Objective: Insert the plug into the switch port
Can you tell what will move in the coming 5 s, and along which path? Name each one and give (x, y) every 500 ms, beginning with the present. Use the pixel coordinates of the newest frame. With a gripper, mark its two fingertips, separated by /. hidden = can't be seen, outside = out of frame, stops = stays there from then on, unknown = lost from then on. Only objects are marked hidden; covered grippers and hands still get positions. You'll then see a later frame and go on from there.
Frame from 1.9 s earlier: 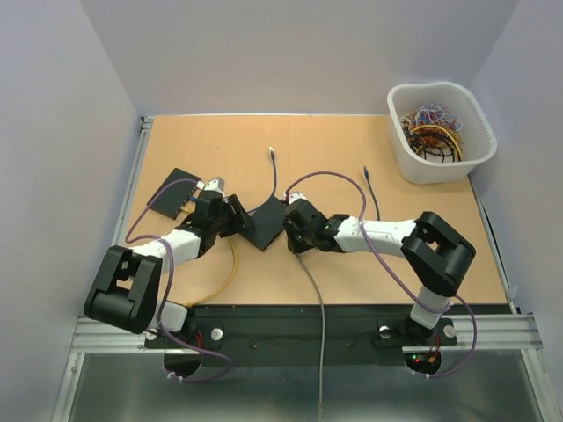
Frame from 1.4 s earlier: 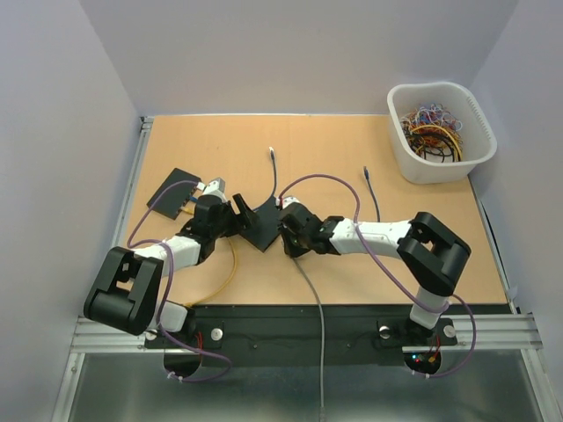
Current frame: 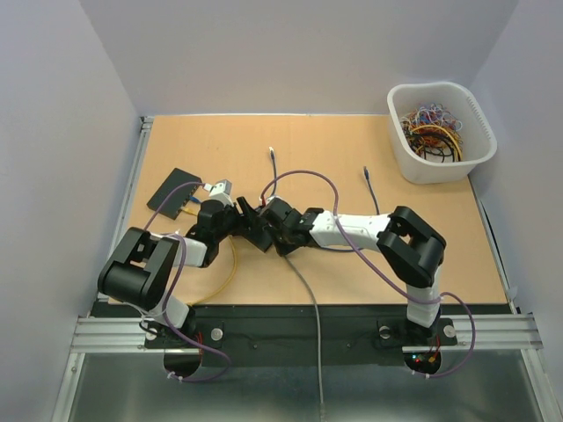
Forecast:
black network switch: (265, 223) (269, 221) (271, 220) (273, 220) (276, 222) (274, 222) (265, 220) stops
grey ethernet cable: (313, 329) (312, 326) (314, 323) (317, 320) (320, 319) (319, 318) (315, 316) stops
robot's left gripper: (248, 218)/(263, 215) (249, 219)/(263, 216) (251, 217)/(266, 215) (254, 215)/(267, 214) (258, 216)/(269, 216) (261, 217)/(273, 217) (254, 217)/(269, 215) (242, 212)/(262, 209) (242, 211)/(263, 207) (235, 186)/(258, 182) (210, 188)/(237, 186)
robot's right gripper: (279, 249)/(281, 248) (280, 244)/(282, 243) (281, 245)/(283, 243) (280, 245)/(282, 243) (281, 246)/(283, 245) (283, 247)/(285, 245) (278, 247)/(280, 245) (259, 241)/(265, 235) (272, 223)/(283, 214) (308, 240)/(318, 236) (310, 247)/(319, 243)

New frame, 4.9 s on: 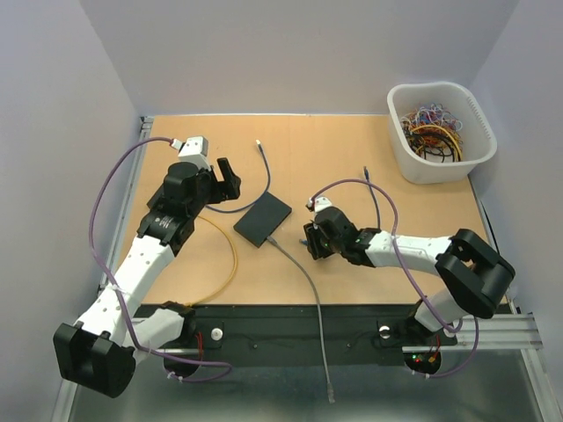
blue ethernet cable: (358, 225) (358, 225) (357, 228) (361, 248) (361, 252) (356, 250) (350, 246) (345, 242) (343, 241) stops
robot's left gripper: (211, 182)/(239, 179) (209, 192)/(236, 191) (209, 192)/(236, 191) (209, 193)/(237, 192) (226, 204)/(249, 199) (236, 215)/(257, 208) (245, 209)/(264, 204) (249, 207)/(268, 203) (251, 208)/(269, 204) stops
robot's right gripper: (309, 247)/(318, 243) (308, 246)/(316, 243) (306, 245)/(312, 242) (309, 245)/(311, 244) (307, 246)/(309, 245) (300, 240)/(302, 239) (294, 236)/(296, 235) (289, 234)/(290, 233) (286, 233)/(288, 232) stops

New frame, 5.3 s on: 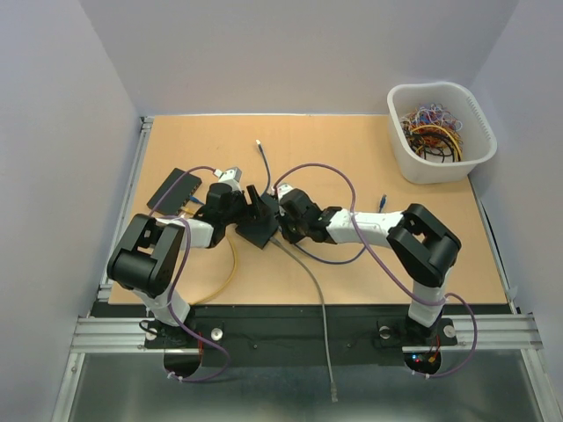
black network switch: (265, 221) (263, 221) (263, 221) (263, 221) (264, 223) (266, 226) (269, 231) (271, 233) (270, 230) (274, 225) (282, 218)
grey ethernet cable: (318, 311) (316, 315) (316, 315) (314, 316) (315, 318) (318, 322) (323, 328) (326, 329) (328, 322) (332, 315) (336, 310)
blue ethernet cable: (339, 241) (337, 241) (336, 240) (338, 238) (341, 239) (342, 241) (344, 242) (345, 242) (345, 238) (348, 236) (353, 234)
robot's left gripper: (251, 211)/(269, 208) (253, 209)/(271, 208) (254, 208)/(272, 207) (255, 207)/(273, 206) (255, 206)/(273, 206) (258, 213)/(275, 212) (261, 219)/(278, 218) (261, 221)/(278, 220) (257, 220)/(274, 218) (255, 217)/(273, 216) (263, 208)/(281, 208)
robot's right gripper: (282, 236)/(284, 235) (282, 238)/(283, 236) (281, 236)/(283, 235) (280, 237)/(281, 235) (280, 236)/(281, 235) (284, 241)/(285, 239) (288, 245)/(290, 244) (288, 246)/(290, 244) (284, 241)/(286, 239) (283, 235)/(284, 233) (290, 229)/(291, 228)

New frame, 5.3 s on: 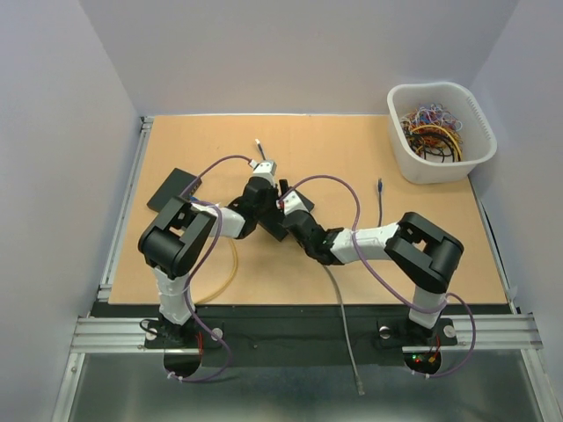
black network switch: (286, 214) (293, 206) (295, 197) (303, 192) (301, 175) (300, 165) stops
grey ethernet cable: (339, 307) (343, 300) (330, 294) (323, 289) (311, 268) (304, 256) stops
blue ethernet cable: (355, 233) (361, 229) (360, 227) (365, 223) (358, 216) (354, 212) stops
robot's left gripper: (277, 201)/(295, 202) (286, 197)/(308, 198) (286, 185)/(307, 184) (288, 168)/(310, 167) (249, 132)/(277, 131) (190, 179)/(222, 175) (187, 198)/(218, 193) (181, 202)/(212, 196) (179, 203)/(210, 197) (169, 200)/(200, 193) (158, 215)/(181, 207)
robot's right gripper: (299, 227)/(301, 226) (312, 217)/(314, 216) (311, 208)/(313, 208) (318, 205)/(320, 205) (312, 184)/(313, 184) (299, 177)/(317, 176) (302, 189)/(326, 182) (332, 227)/(355, 219) (358, 231)/(383, 226) (354, 233)/(380, 228) (362, 232)/(388, 227)

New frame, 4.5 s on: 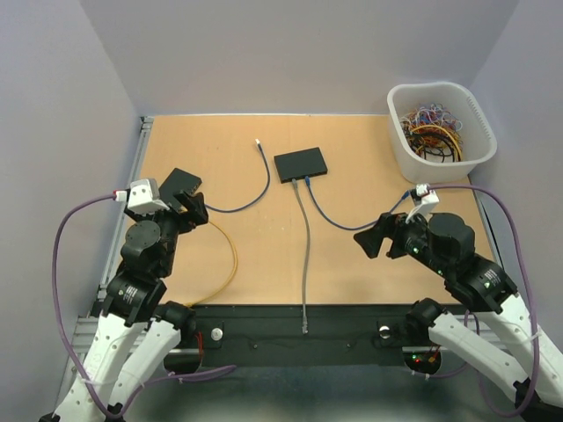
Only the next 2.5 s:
robot's left gripper: (169, 200)/(200, 193) (158, 215)/(181, 207) (165, 213)/(189, 206) stops

